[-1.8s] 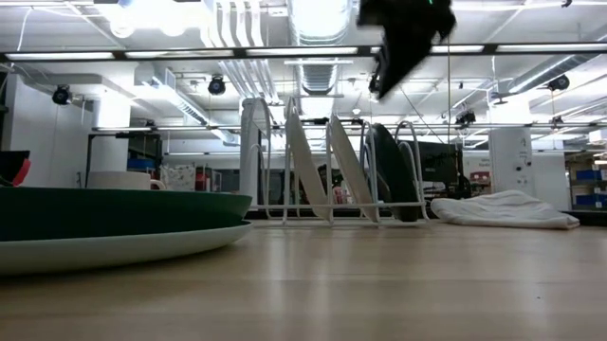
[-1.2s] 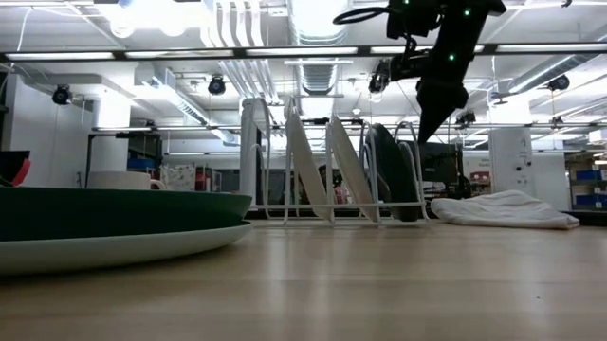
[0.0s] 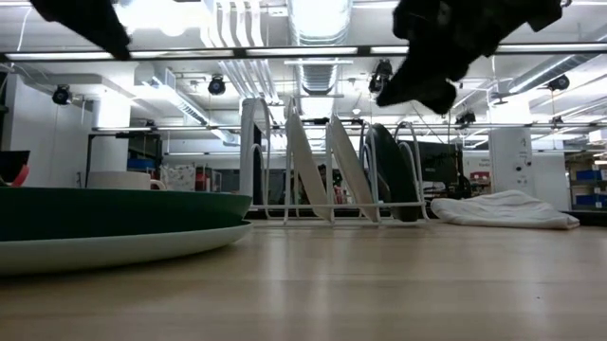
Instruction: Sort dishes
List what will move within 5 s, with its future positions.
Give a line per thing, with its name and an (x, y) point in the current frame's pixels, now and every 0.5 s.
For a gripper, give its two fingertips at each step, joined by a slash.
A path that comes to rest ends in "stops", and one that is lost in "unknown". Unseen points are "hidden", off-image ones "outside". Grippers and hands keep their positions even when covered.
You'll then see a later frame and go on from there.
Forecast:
large dark green plate: (102, 213) (102, 213) (102, 213) (107, 213) (115, 212) (121, 212) (144, 201) (191, 92) (279, 19) (315, 4) (310, 2)
large pale blue plate: (97, 246) (97, 246) (97, 246) (100, 246) (105, 246) (106, 246) (135, 249) stops
robot's left gripper: (130, 51)/(129, 36) (68, 63)/(46, 46) (42, 135)/(16, 149) outside outside outside (2, 132)/outside outside outside outside outside
robot's right gripper: (379, 104)/(379, 104) (317, 123)/(318, 124) (243, 160)/(259, 177) (201, 174)/(234, 196) (243, 198)/(275, 210) (248, 205)/(266, 212) (257, 183)/(258, 183) (267, 87)/(267, 87) outside outside outside

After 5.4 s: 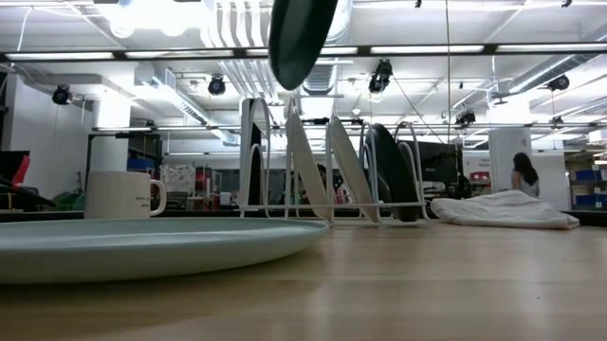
large dark green plate: (305, 11) (301, 28) (295, 65) (286, 101) (281, 122) (277, 135) (274, 148) (271, 152) (274, 157) stops
robot's right gripper: outside outside (302, 5)/(302, 5) (287, 37)/(287, 37) (277, 68)/(277, 68) (276, 78)/(276, 78) (278, 82)/(274, 74) (276, 79)/(271, 66) (284, 74)/(277, 58) (305, 25)/(305, 21) (335, 48)/(336, 49)

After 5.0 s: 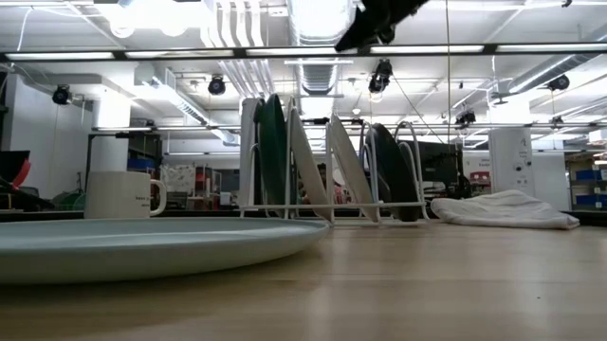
large pale blue plate: (138, 249) (138, 249) (138, 249) (138, 249) (138, 249) (138, 249) (138, 249) (138, 243) (138, 234) (146, 231) (155, 229)
robot's left gripper: outside outside (63, 68)/(57, 63) (35, 107)/(20, 96) (29, 152)/(8, 141) (29, 177)/(8, 168) (29, 204)/(9, 197) (31, 216)/(12, 209) (44, 240)/(29, 245) (48, 239)/(34, 242) (51, 236)/(37, 239)
robot's right gripper: (335, 48)/(336, 49) (342, 86)/(342, 87) (347, 103)/(348, 106) (368, 139)/(370, 144) (350, 203)/(356, 211) (324, 199)/(338, 220) (316, 183)/(334, 214) (314, 177)/(336, 214) (311, 174)/(334, 211) (271, 188)/(297, 231) (260, 209)/(272, 225)

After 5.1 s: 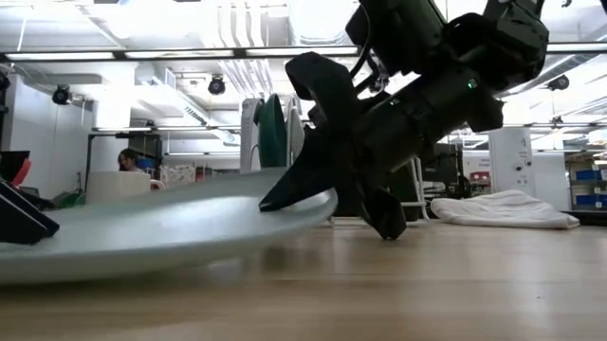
large pale blue plate: (156, 228) (197, 181) (244, 128) (304, 54) (316, 2) (325, 0) (323, 15) (319, 33) (316, 37) (314, 42) (310, 55)
robot's left gripper: (51, 230)/(38, 233) (34, 141)/(12, 138) (45, 71)/(22, 54) (47, 79)/(26, 66) (39, 57)/(13, 38) (56, 59)/(45, 55) (69, 53)/(70, 55) (90, 58)/(97, 61) stops
robot's right gripper: (265, 215)/(271, 223) (274, 148)/(275, 149) (327, 92)/(327, 92) (373, 18)/(373, 18) outside outside outside (329, 0)/(329, 0) (320, 12)/(320, 12) (324, 10)/(324, 10) (322, 17)/(322, 17)

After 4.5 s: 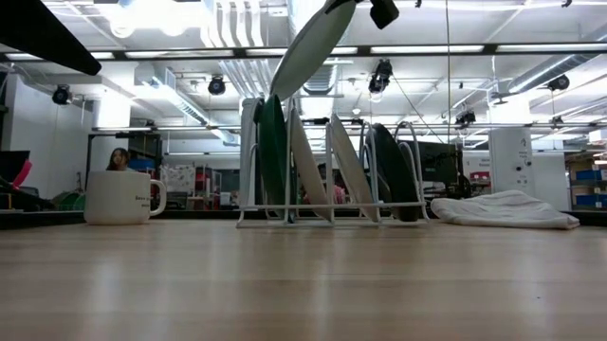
large dark green plate: (274, 157) (279, 157) (282, 157) (283, 157) (285, 156) (287, 156) (287, 155) (282, 156) stops
large pale blue plate: (314, 42) (310, 55) (304, 74) (293, 101) (287, 123) (282, 140) (278, 149) (271, 150) (267, 152) stops
robot's right gripper: (324, 10)/(324, 10) (322, 17)/(322, 17) (318, 30)/(318, 30) (302, 56)/(302, 56) (293, 80)/(293, 80) (286, 96)/(286, 96) (283, 103)/(280, 101) (279, 96)/(272, 90) (274, 73)/(268, 67) (303, 27)/(303, 25) (309, 54)/(309, 54)

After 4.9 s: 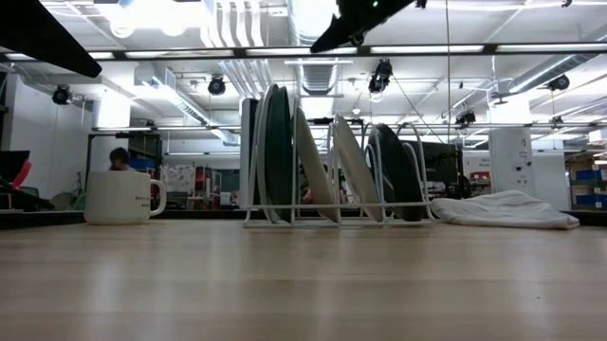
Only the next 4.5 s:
robot's left gripper: (92, 60)/(100, 65) (92, 60)/(100, 65) (92, 61)/(100, 65) (92, 61)/(100, 65) (92, 61)/(100, 65) (92, 61)/(100, 65) outside outside outside outside
robot's right gripper: (313, 45)/(313, 45) (289, 72)/(289, 72) (282, 85)/(282, 85) (287, 90)/(287, 90) (294, 89)/(294, 89) (305, 75)/(305, 75) (333, 51)/(333, 51) outside (415, 9)/(415, 9) (414, 26)/(414, 26)

